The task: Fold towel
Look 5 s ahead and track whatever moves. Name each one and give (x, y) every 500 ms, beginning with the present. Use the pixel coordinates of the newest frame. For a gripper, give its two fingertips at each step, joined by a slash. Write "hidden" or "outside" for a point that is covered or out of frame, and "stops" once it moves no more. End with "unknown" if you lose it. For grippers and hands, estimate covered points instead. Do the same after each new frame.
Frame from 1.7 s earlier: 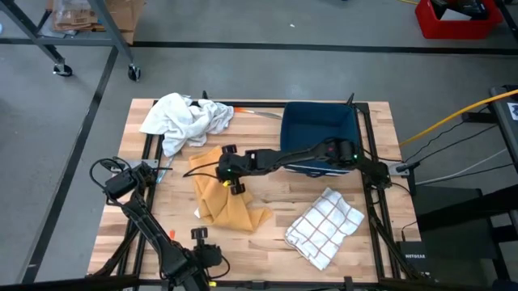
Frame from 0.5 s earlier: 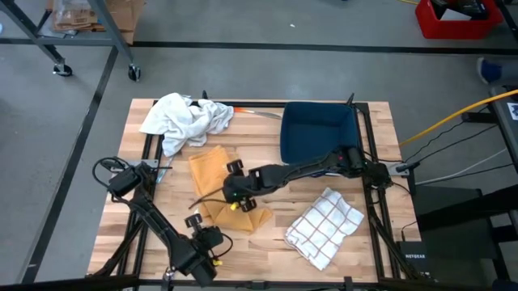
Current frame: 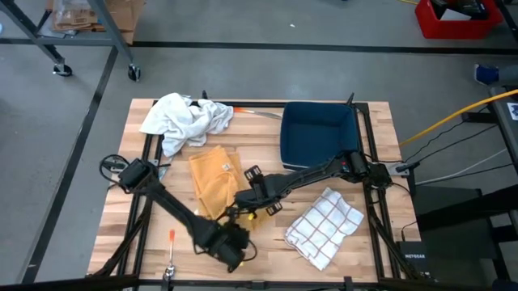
orange towel: (224, 195) (224, 194) (224, 193) (224, 193) (223, 192) (223, 192) (223, 192) (222, 189) (220, 186) (217, 182) (214, 178)
robot's left gripper: (241, 231)/(241, 231) (252, 227)/(252, 227) (255, 228)/(254, 231) (255, 217)/(250, 225) (257, 217)/(250, 225) (250, 226)/(247, 230) (245, 219)/(244, 219) (228, 210)/(228, 210) (215, 186)/(215, 186) (204, 175)/(204, 175) (196, 166)/(196, 166)
robot's right gripper: (262, 191)/(257, 183) (276, 186)/(271, 178) (286, 180)/(281, 172) (292, 177)/(286, 168) (292, 176)/(287, 168) (292, 176)/(286, 168) (288, 177)/(284, 169) (288, 170)/(283, 162) (289, 167)/(286, 158) (292, 176)/(288, 167) (289, 179)/(285, 170)

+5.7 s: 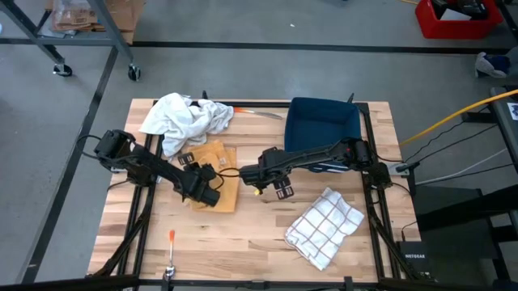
orange towel: (212, 177) (211, 176) (210, 177) (211, 179) (215, 185) (220, 194) stops
robot's left gripper: (197, 165)/(199, 169) (195, 161)/(196, 164) (192, 183)/(193, 186) (191, 194)/(193, 197) (202, 210)/(203, 213) (214, 223)/(214, 226) (206, 241)/(206, 244) (204, 232)/(204, 236) (205, 228)/(205, 231) (203, 227)/(203, 230) (205, 230)/(204, 241)
robot's right gripper: (281, 180)/(278, 171) (252, 182)/(250, 172) (232, 192)/(229, 182) (235, 192)/(233, 183) (255, 193)/(253, 185) (277, 201)/(275, 192) (278, 221)/(274, 212) (246, 235)/(241, 225) stops

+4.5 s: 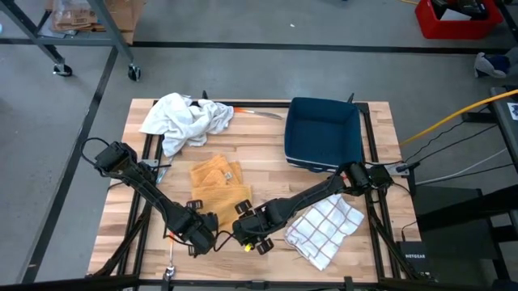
orange towel: (221, 195) (221, 195) (221, 195) (221, 195) (220, 194) (219, 194) (218, 196) (218, 210) (219, 224) (216, 220) (223, 241)
robot's left gripper: (203, 227)/(203, 230) (205, 230)/(204, 241) (207, 239)/(206, 249) (210, 229)/(208, 238) (209, 224)/(209, 233) (211, 222)/(212, 230) (214, 231)/(214, 232) (218, 253)/(218, 253) (215, 253)/(215, 253) (214, 246)/(214, 247) (221, 274)/(221, 274)
robot's right gripper: (247, 235)/(242, 226) (246, 232)/(242, 223) (246, 232)/(241, 223) (246, 232)/(242, 223) (247, 229)/(243, 220) (244, 224)/(241, 215) (248, 226)/(248, 224) (256, 241)/(256, 241) (238, 228)/(238, 227) (238, 219)/(238, 218) (257, 245)/(257, 244)

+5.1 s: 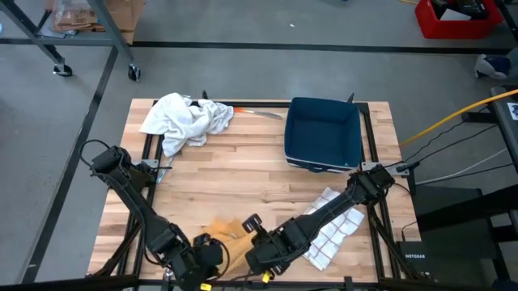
orange towel: (224, 246) (216, 246) (214, 243) (214, 240) (216, 239) (218, 238) (218, 238) (219, 237) (221, 236) stops
robot's left gripper: (218, 274)/(218, 275) (199, 258)/(199, 259) (193, 242)/(194, 242) (192, 229)/(197, 234) (199, 229)/(202, 232) (200, 227)/(203, 232) (196, 221)/(198, 225) (196, 220)/(199, 224) (219, 244)/(221, 248) stops
robot's right gripper: (254, 244)/(254, 243) (234, 230)/(233, 229) (227, 217)/(227, 216) (230, 213)/(227, 205) (227, 227)/(223, 218) (229, 231)/(225, 222) (232, 228)/(229, 220) (228, 226)/(224, 217) (232, 241)/(229, 232) (236, 238)/(233, 229) (237, 238)/(234, 229)

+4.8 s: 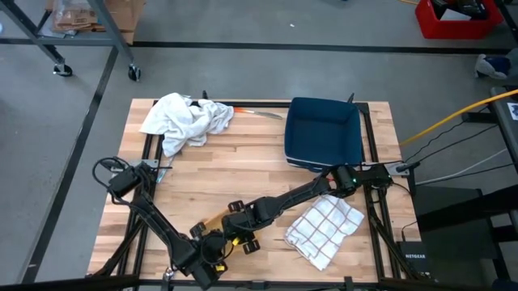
robot's left gripper: (219, 242)/(222, 246) (214, 240)/(216, 245) (201, 238)/(204, 242) (202, 237)/(205, 241) (203, 236)/(205, 240) (203, 235)/(205, 239) (202, 234)/(205, 239) (199, 224)/(202, 228) (200, 222)/(203, 226) (204, 235)/(206, 239) (213, 249)/(214, 253)
robot's right gripper: (238, 238)/(235, 229) (235, 238)/(232, 229) (241, 239)/(238, 229) (236, 234)/(234, 224) (238, 234)/(235, 225) (233, 224)/(230, 215) (237, 191)/(235, 181) (257, 225)/(254, 215) (252, 237)/(252, 227) (253, 232)/(253, 223) (252, 216)/(253, 207)

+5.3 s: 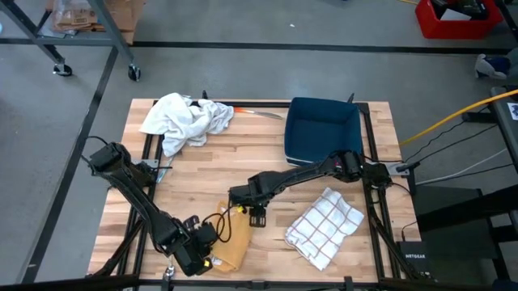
robot's left gripper: (212, 243)/(213, 248) (203, 228)/(204, 233) (202, 227)/(202, 232) (204, 207)/(204, 212) (201, 188)/(202, 193) (201, 187)/(203, 192) (200, 192)/(202, 197) (202, 207)/(205, 211) (205, 214)/(208, 217) (210, 220)/(213, 222) (212, 222)/(215, 225)
robot's right gripper: (255, 212)/(256, 203) (273, 214)/(274, 205) (287, 233)/(286, 223) (281, 205)/(282, 194) (305, 177)/(309, 165) (298, 191)/(304, 183) (270, 226)/(275, 219) (258, 237)/(263, 231) (258, 242)/(263, 236) (253, 239)/(258, 235) (248, 234)/(254, 231)

